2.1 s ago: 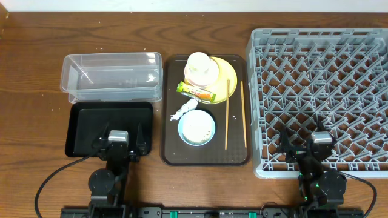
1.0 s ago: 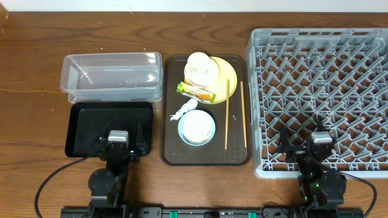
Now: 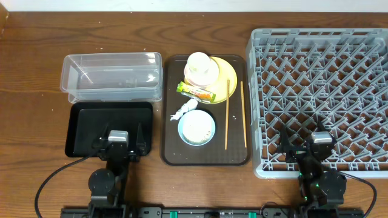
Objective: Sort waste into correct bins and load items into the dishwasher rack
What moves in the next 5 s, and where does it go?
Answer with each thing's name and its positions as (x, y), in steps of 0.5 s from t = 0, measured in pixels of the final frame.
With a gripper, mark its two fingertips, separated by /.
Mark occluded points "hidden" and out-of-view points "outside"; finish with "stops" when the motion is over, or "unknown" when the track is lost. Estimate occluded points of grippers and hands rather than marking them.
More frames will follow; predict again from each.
blue bowl with rice: (196, 128) (196, 128) (196, 128) (196, 128) (196, 128) (196, 128) (196, 128) (196, 128) (196, 128) (201, 129) (206, 131)
robot's left gripper: (110, 122)/(140, 125) (108, 122)/(141, 125) (126, 119)/(156, 128) (138, 118)/(164, 129) (161, 118)/(180, 118) (174, 123)/(174, 123) (179, 129)/(180, 129) (177, 110)/(178, 110) (176, 112)/(177, 112) (175, 115)/(175, 115) (183, 123)/(183, 123)

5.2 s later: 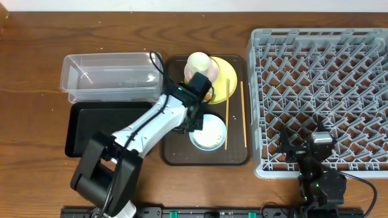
robot's left gripper: (189, 126)/(190, 126) (181, 114)/(190, 115) (177, 106)/(192, 110) (178, 108)/(192, 113) (184, 112)/(187, 113) (171, 106)/(172, 106) (135, 73)/(137, 73) (112, 68)/(127, 64) (119, 69)/(138, 64) (163, 105)/(179, 100) (182, 111)/(197, 106)

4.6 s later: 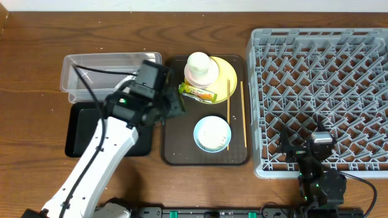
robot's left gripper: (169, 108)/(185, 103) (184, 110)/(199, 105) (187, 105)/(194, 102) (185, 103)/(192, 101) (181, 104)/(195, 100) (185, 101)/(200, 96) (193, 95)/(206, 90) (195, 98)/(204, 93) (196, 100)/(205, 95) stops

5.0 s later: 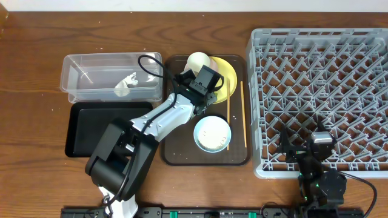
green and yellow snack wrapper: (197, 93) (198, 93) (199, 90) (189, 82) (164, 69) (142, 61) (138, 75) stops
robot's left gripper: (199, 99)/(205, 95) (200, 99)/(202, 98) (196, 99)/(196, 99) (193, 85)/(193, 84) (164, 69)/(165, 68) (132, 65)/(132, 64) (122, 78)/(132, 66) (132, 91)/(142, 82) (164, 119)/(165, 119) (177, 133)/(186, 132) (182, 135)/(193, 135)

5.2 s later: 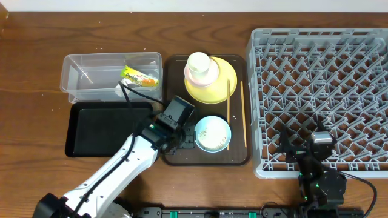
blue bowl with rice: (212, 134) (212, 134) (209, 134) (204, 135) (204, 135) (204, 135) (204, 135) (202, 134) (196, 130) (191, 127) (191, 127)
robot's left gripper: (182, 137)/(193, 137) (186, 132)/(196, 132) (196, 134)/(206, 135) (194, 135)/(204, 136) (185, 130)/(196, 132) (183, 134)/(192, 136) (184, 134)/(188, 135) (186, 134)/(187, 134) (177, 126)/(178, 126) (165, 123)/(177, 125) (182, 121)/(192, 122)

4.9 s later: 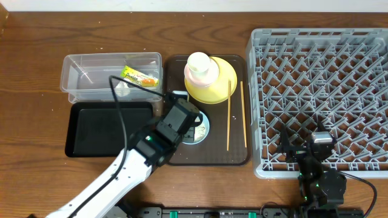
robot's left gripper: (178, 119)/(188, 120) (190, 126)/(200, 128) (197, 126)/(207, 127) (206, 128)/(217, 131) (208, 127)/(216, 130) (206, 126)/(214, 129) (206, 126)/(214, 128) (205, 128)/(212, 130) stops

